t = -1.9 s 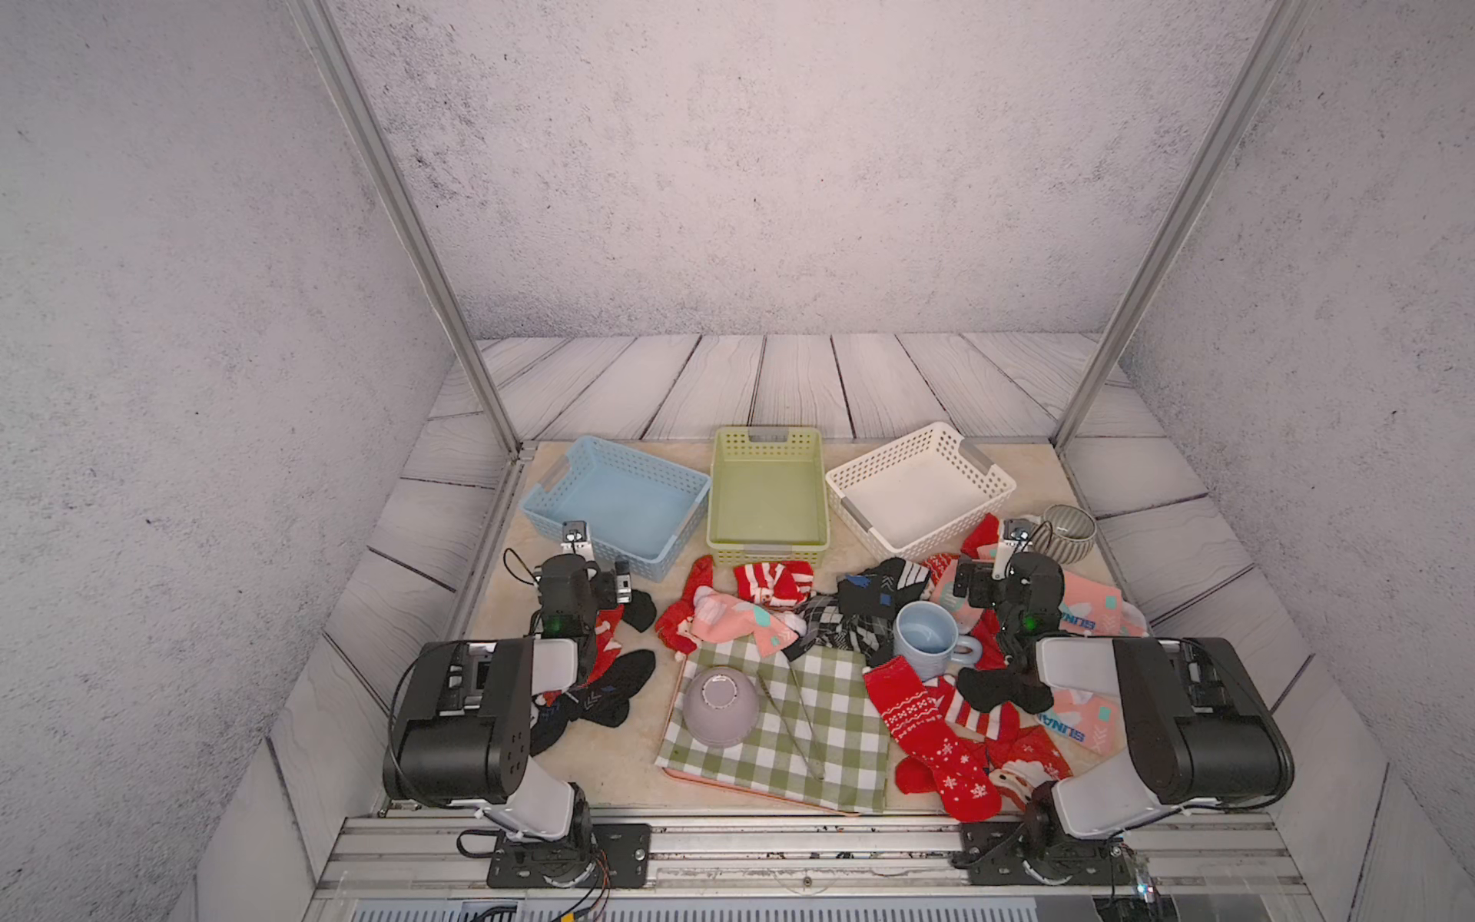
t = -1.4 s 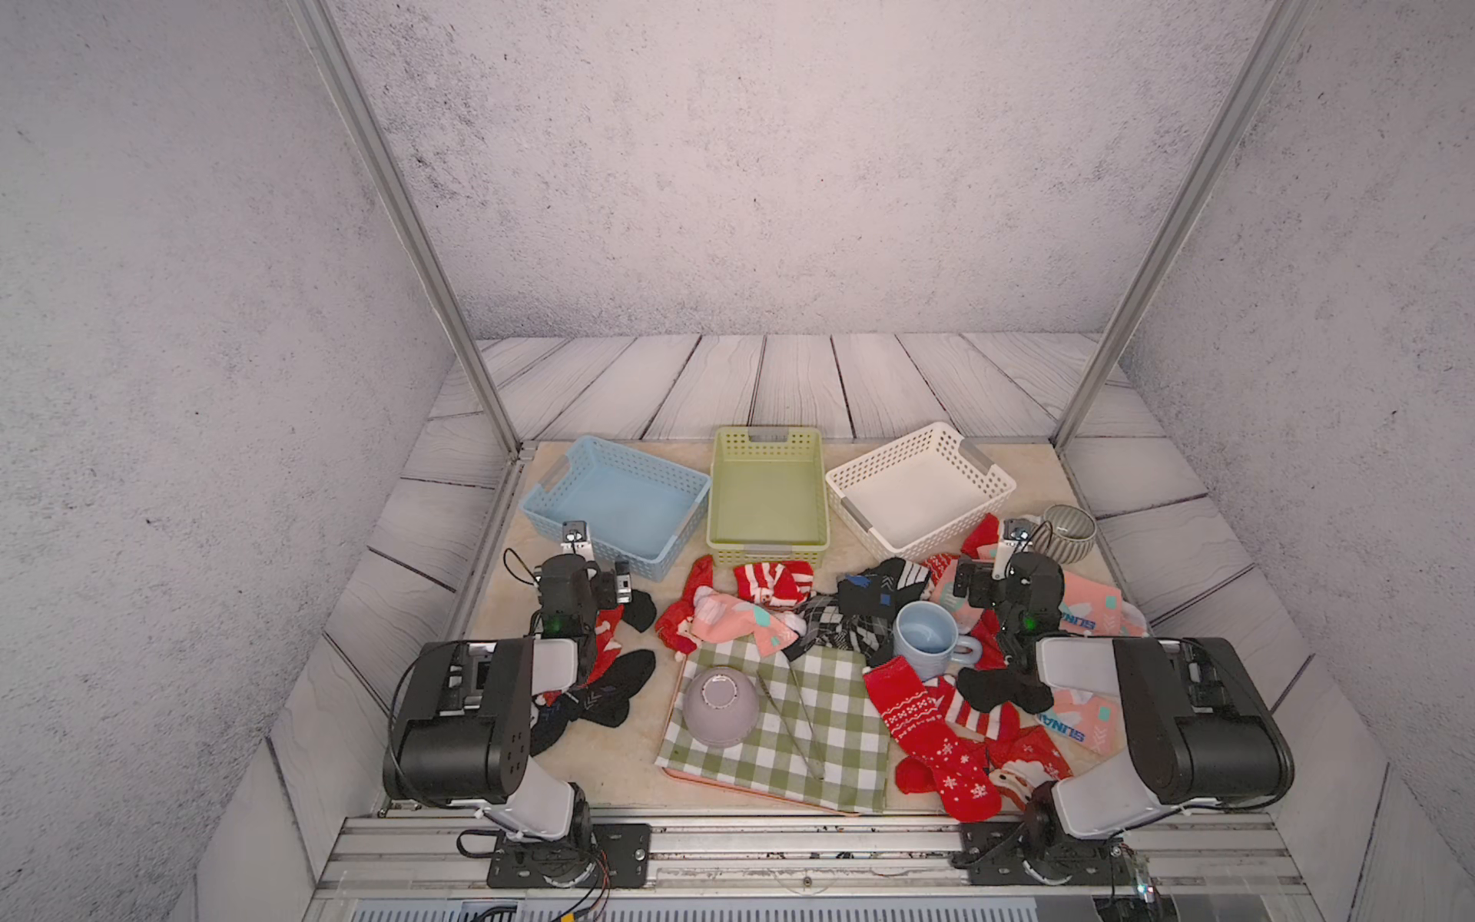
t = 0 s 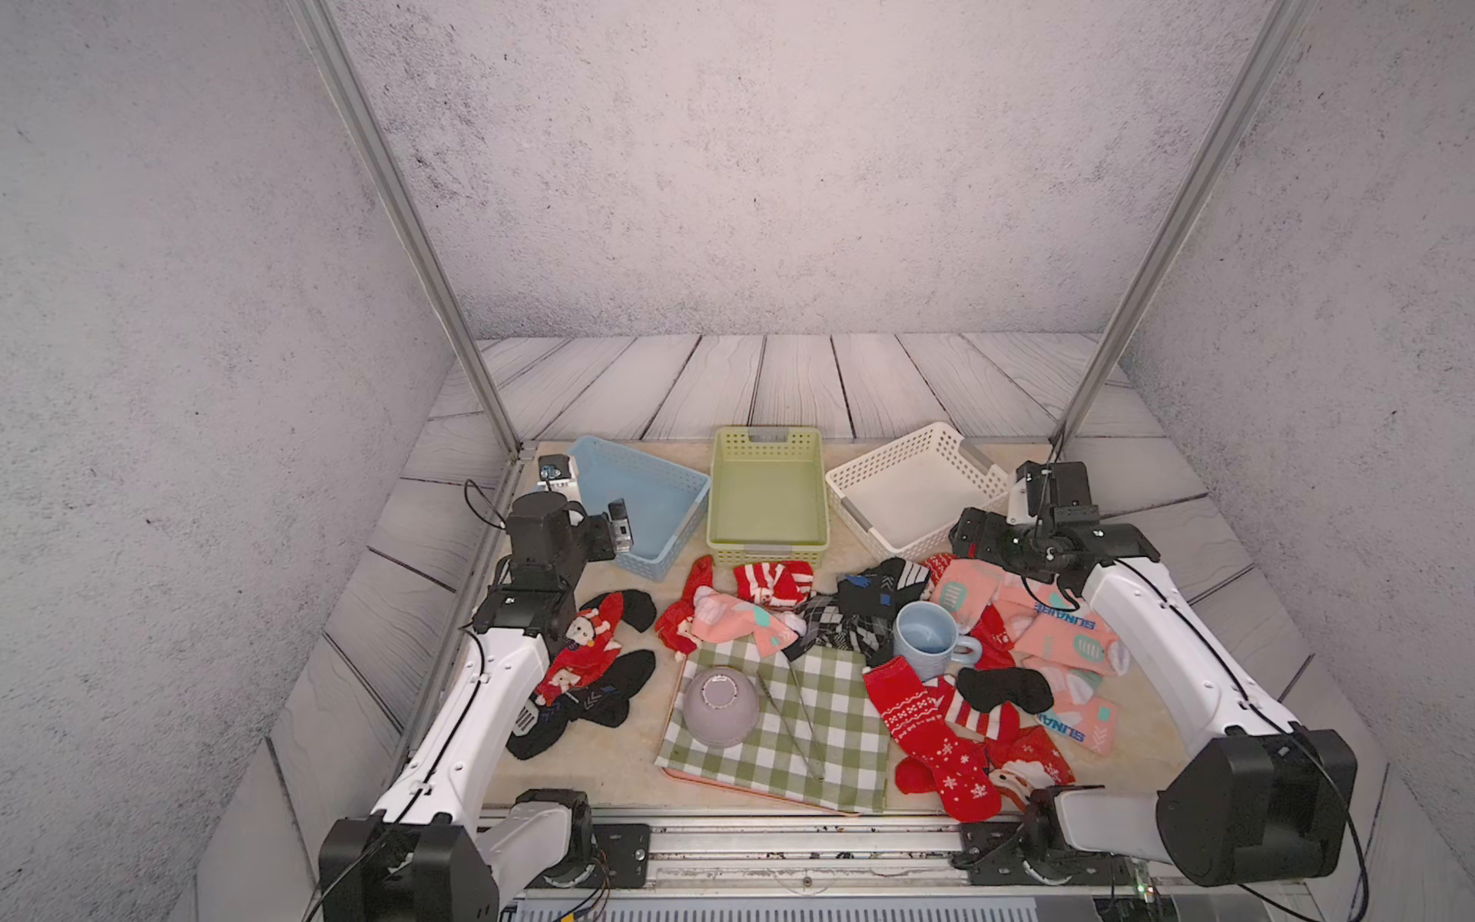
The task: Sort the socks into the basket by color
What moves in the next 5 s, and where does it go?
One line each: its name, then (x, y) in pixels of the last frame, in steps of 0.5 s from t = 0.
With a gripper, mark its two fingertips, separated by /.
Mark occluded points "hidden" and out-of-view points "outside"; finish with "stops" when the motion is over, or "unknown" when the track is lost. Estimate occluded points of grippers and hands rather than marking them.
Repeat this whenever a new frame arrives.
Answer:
pink sock with teal dots: (742, 620) (742, 620) (742, 620) (741, 619) (740, 618) (743, 605) (750, 574) (757, 543) (759, 512) stops
robot's left gripper: (560, 510)/(622, 503) (596, 534)/(649, 528) (596, 558)/(650, 548) (600, 564)/(653, 554) (602, 565)/(655, 555) (604, 563)/(655, 554) (616, 555)/(666, 548) (627, 551)/(676, 548) (635, 552)/(684, 550) (639, 564)/(689, 564) (646, 574)/(697, 574)
robot's right gripper: (951, 535)/(1008, 553) (848, 574)/(886, 564) (743, 633)/(770, 603) (747, 624)/(760, 608) (742, 631)/(759, 609) (752, 619)/(755, 616) (750, 592)/(753, 589) (772, 537)/(774, 536) (766, 489)/(769, 489) (764, 514)/(772, 512) (755, 520)/(785, 510)

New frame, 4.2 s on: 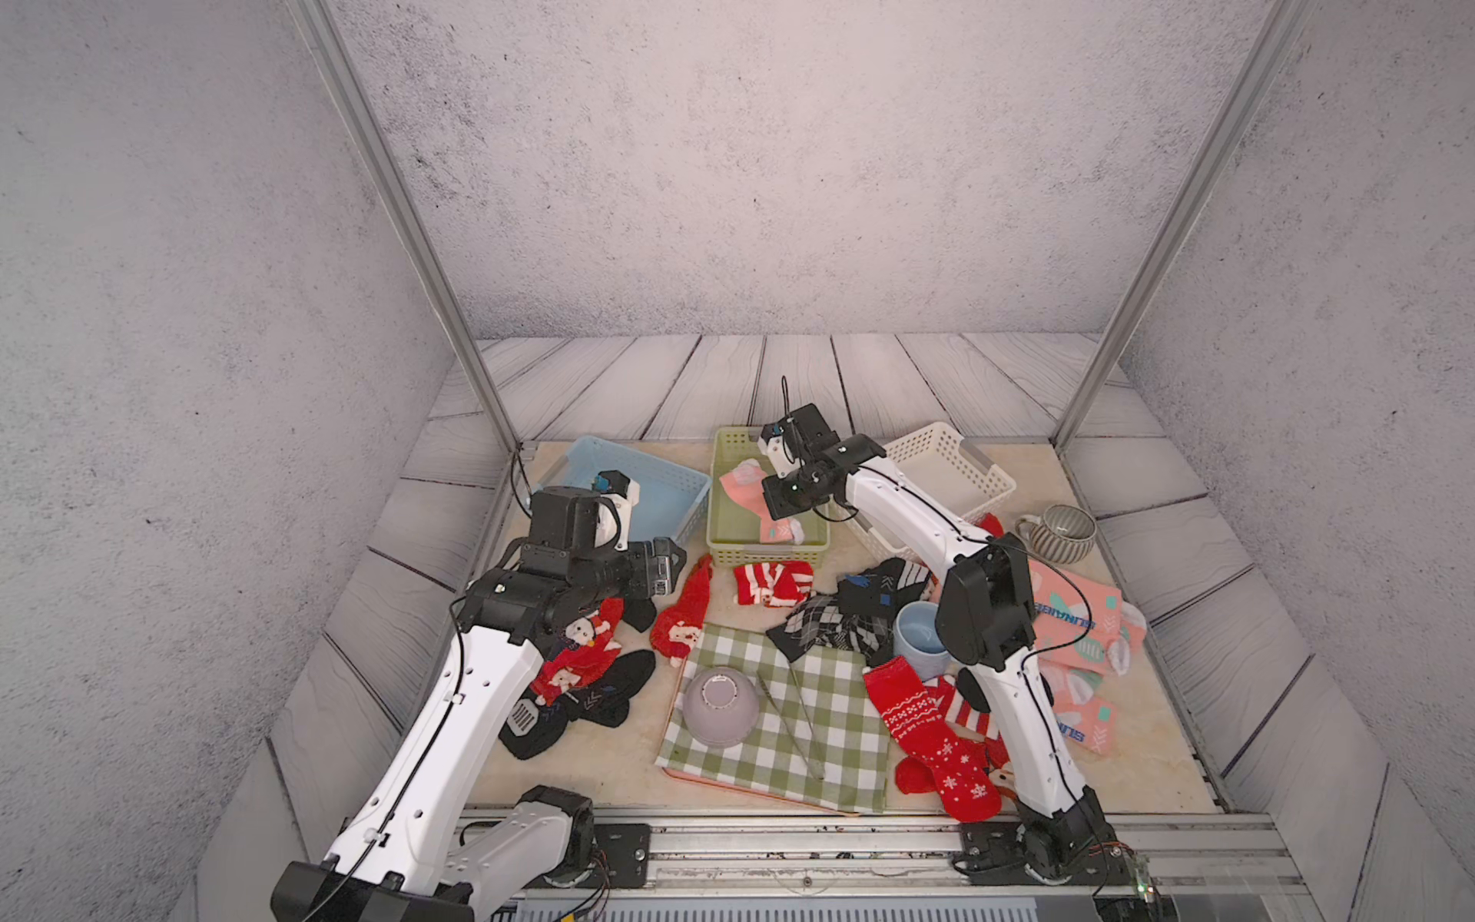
small red Santa sock: (685, 609) (685, 609) (685, 609) (685, 609) (685, 609) (683, 610) (682, 604) (682, 546) (651, 499) (646, 508) (650, 520)
robot's left gripper: (635, 557)/(685, 557) (643, 568)/(693, 569) (653, 585)/(703, 587) (667, 599)/(708, 602) (674, 599)/(713, 602) (687, 604)/(701, 605) (689, 589)/(689, 589) (676, 543)/(678, 543) (643, 469)/(644, 469) (643, 499)/(644, 499) (642, 513)/(656, 511)
robot's right gripper: (767, 505)/(769, 504) (762, 516)/(777, 511) (752, 511)/(795, 496) (790, 480)/(843, 464) (803, 502)/(857, 484) (803, 502)/(856, 485) (801, 502)/(854, 485) (800, 503)/(852, 486) (809, 536)/(861, 518) (812, 556)/(863, 538) (811, 557)/(861, 539)

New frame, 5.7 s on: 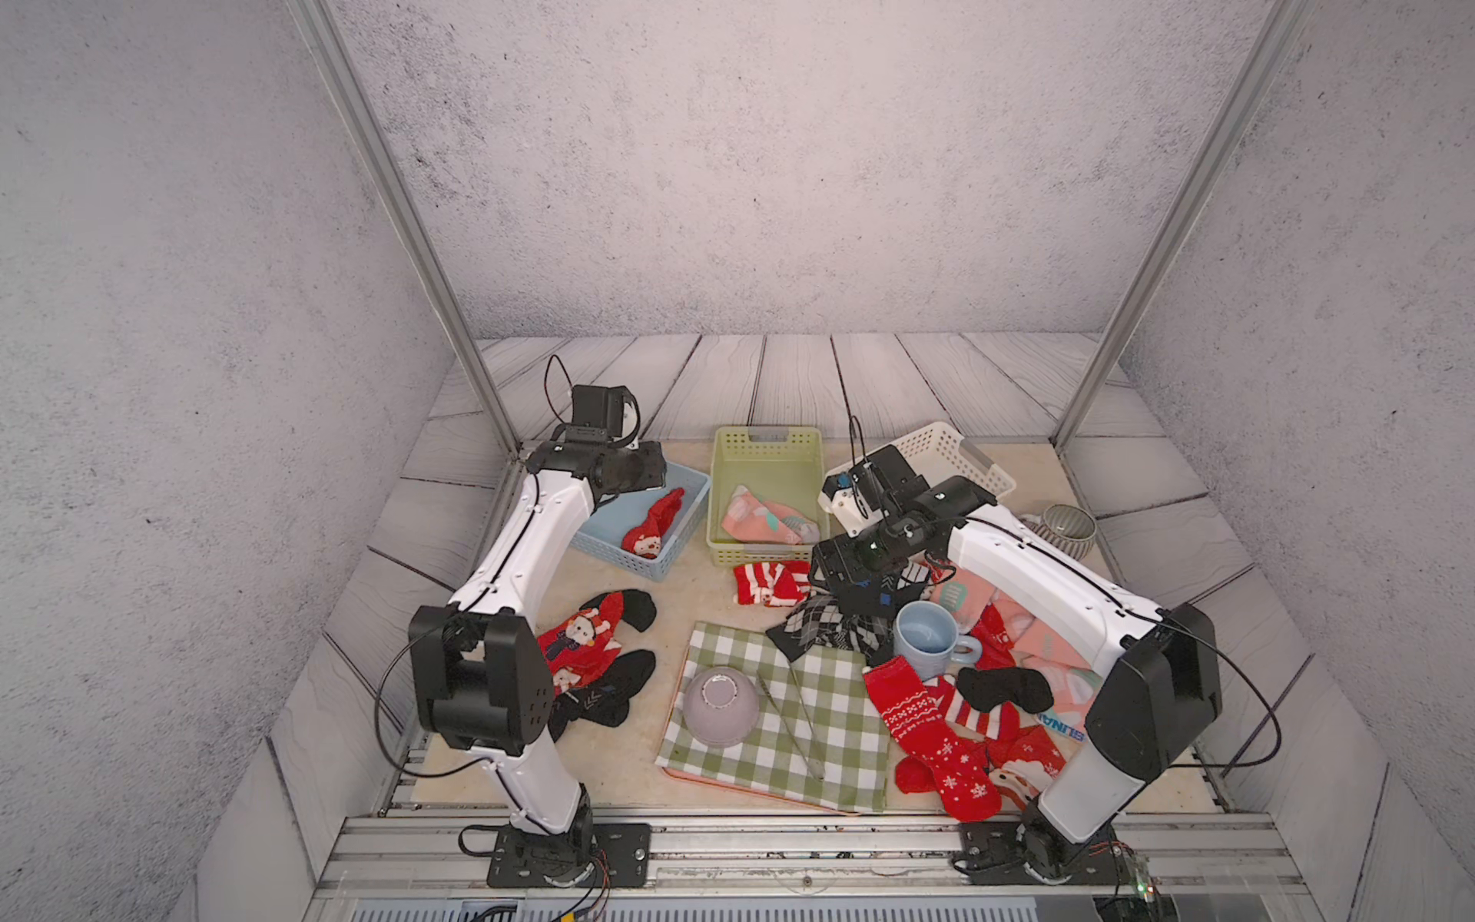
red snowflake sock: (931, 738) (931, 738) (931, 738) (929, 733) (926, 726) (823, 588) (796, 527) (781, 502) (733, 491) (662, 493) (644, 503)
robot's left gripper: (640, 472)/(668, 468) (699, 550)/(726, 553) (707, 553)/(733, 556) (706, 554)/(733, 557) (709, 552)/(736, 555) (722, 541)/(752, 548) (750, 545)/(785, 569) (783, 515)/(784, 515) (724, 483)/(725, 483) (646, 470)/(648, 470) (627, 507)/(628, 507)
robot's right gripper: (811, 579)/(855, 565) (844, 634)/(888, 624) (867, 715)/(917, 709) (888, 714)/(903, 712) (897, 688)/(899, 688) (832, 568)/(834, 568) (782, 502)/(784, 502) (774, 495)/(775, 495) (791, 471)/(842, 475) (822, 500)/(874, 503) (836, 518)/(888, 520)

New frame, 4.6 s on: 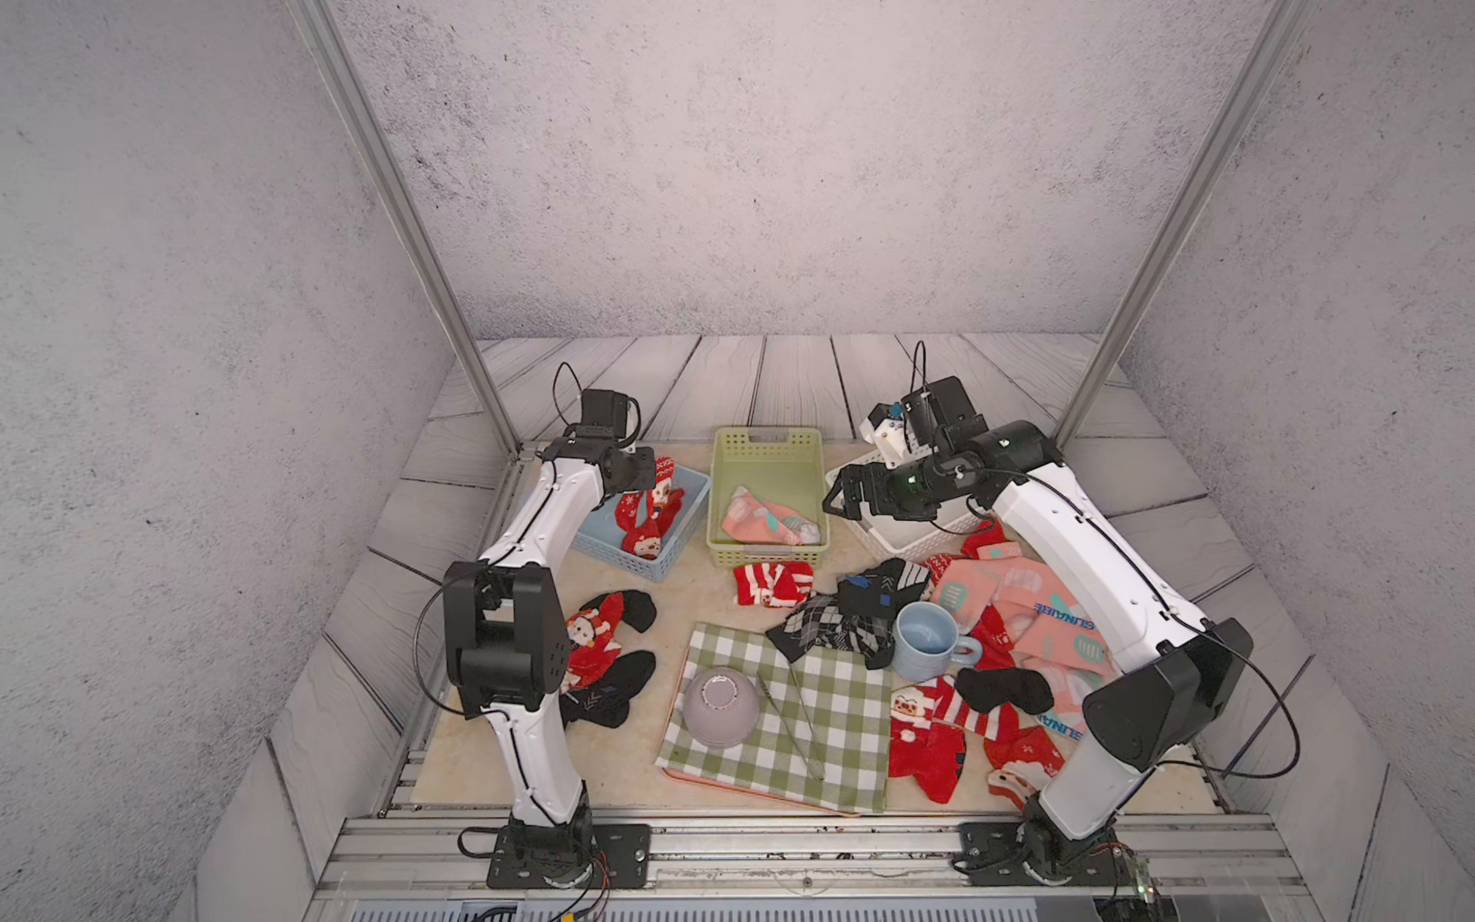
red Christmas character sock: (578, 641) (578, 641) (578, 641) (578, 641) (578, 641) (578, 641) (578, 638) (574, 612) (590, 525) (608, 497) (621, 513)
robot's left gripper: (636, 474)/(638, 474) (623, 515)/(633, 514) (606, 505)/(641, 502) (594, 542)/(626, 536) (579, 632)/(614, 620) (571, 638)/(601, 627) (586, 635)/(587, 634) (579, 579)/(580, 579) (586, 473)/(588, 473) (611, 439)/(613, 439) (639, 483)/(641, 483)
robot's right gripper: (826, 506)/(878, 508) (837, 519)/(889, 522) (832, 516)/(883, 519) (813, 535)/(862, 537) (798, 561)/(846, 560) (799, 567)/(848, 566) (799, 566)/(847, 564) (799, 565)/(847, 563) (800, 565)/(848, 562) (805, 561)/(853, 558) (816, 557)/(866, 555)

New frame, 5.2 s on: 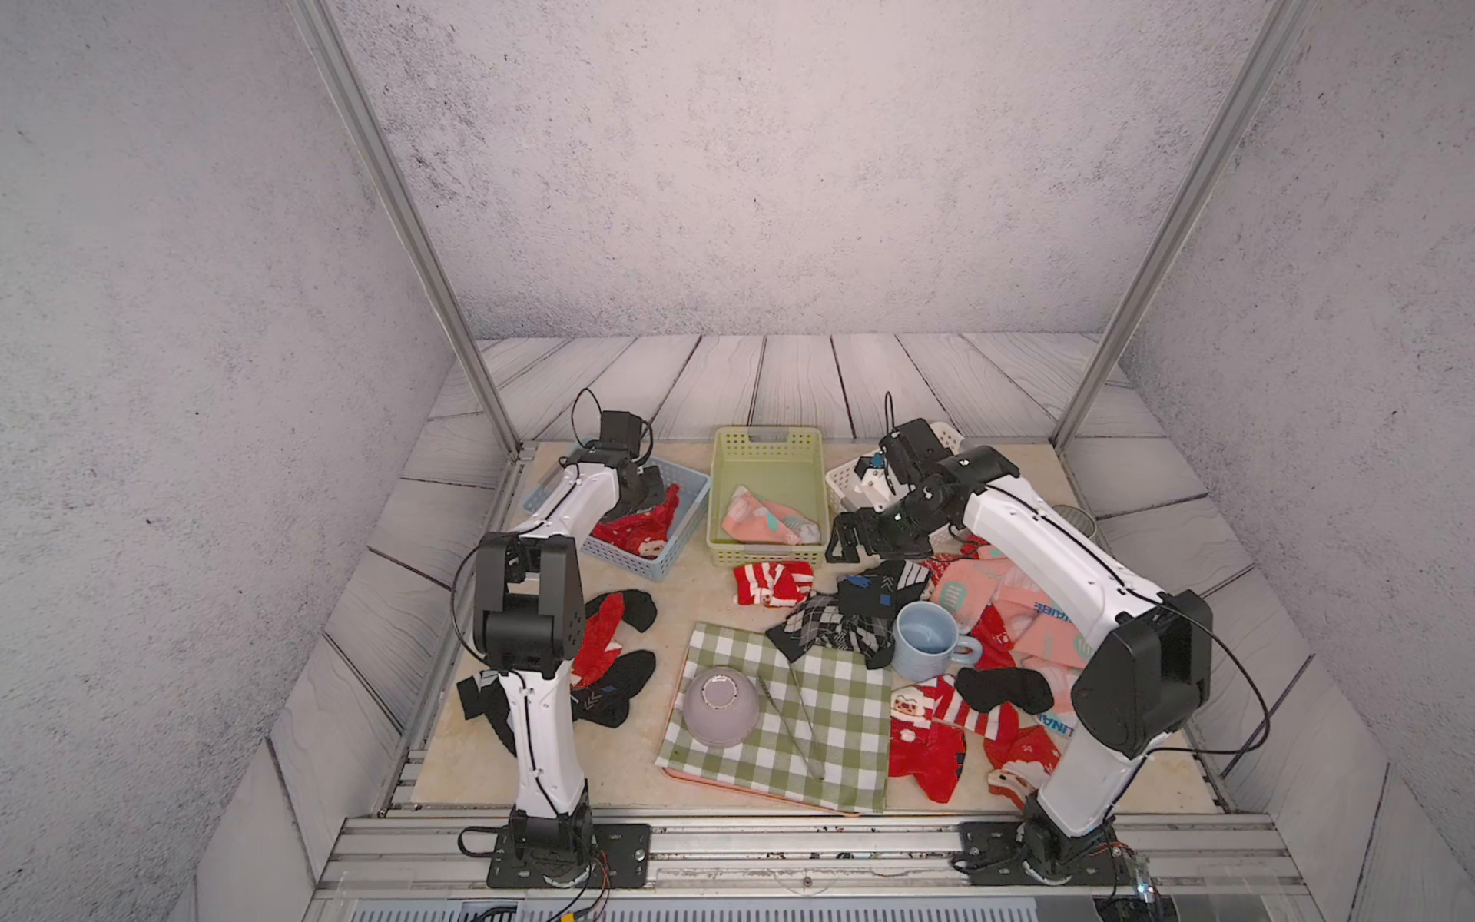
long pink patterned sock: (989, 595) (989, 595) (989, 595) (989, 595) (970, 576) (946, 552) (922, 528) (849, 481) (786, 461) (771, 485) (774, 498)
robot's left gripper: (646, 500)/(647, 500) (644, 507)/(665, 501) (652, 458)/(680, 451) (672, 484)/(707, 481) (698, 502)/(733, 502) (724, 511)/(759, 518) (733, 511)/(767, 519) (719, 524)/(754, 534) (700, 533)/(736, 545) (693, 535)/(730, 547) (687, 537)/(727, 548)
robot's right gripper: (829, 556)/(881, 555) (896, 578)/(954, 590) (947, 571)/(996, 599) (946, 578)/(992, 605) (966, 585)/(974, 590) (984, 560)/(986, 561) (943, 488)/(945, 488) (840, 430)/(842, 430) (784, 419)/(786, 419) (762, 473)/(763, 473) (762, 489)/(780, 490)

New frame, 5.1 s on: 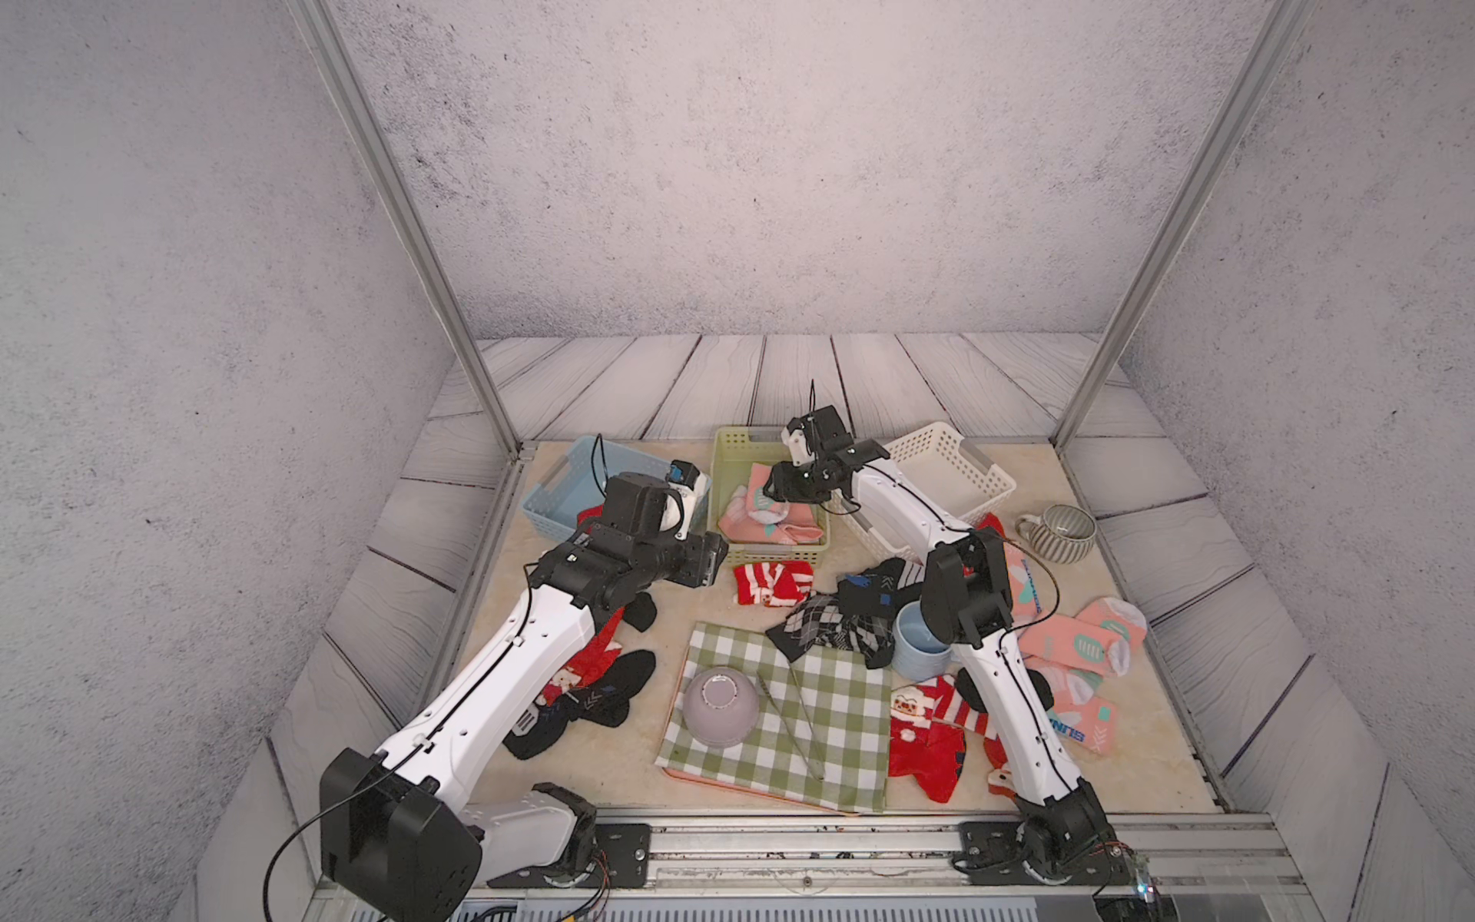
black sock with blue marks: (878, 590) (878, 590) (878, 590) (878, 590) (878, 590) (880, 585) (885, 565) (885, 519) (899, 431) (921, 467) (908, 500)
robot's left gripper: (686, 538)/(726, 549) (686, 533)/(727, 543) (694, 533)/(731, 543) (702, 535)/(740, 545) (710, 535)/(747, 543) (711, 534)/(747, 542) (712, 531)/(749, 539) (720, 531)/(756, 541) (726, 534)/(762, 545) (738, 538)/(774, 551) (754, 567)/(788, 585)
robot's right gripper: (762, 490)/(783, 492) (758, 486)/(797, 488) (779, 468)/(825, 469) (829, 571)/(872, 564) (838, 601)/(883, 590) (863, 587)/(865, 587) (871, 557)/(874, 556) (905, 462)/(908, 462) (943, 389)/(946, 389) (914, 436)/(916, 436) (881, 498)/(906, 503)

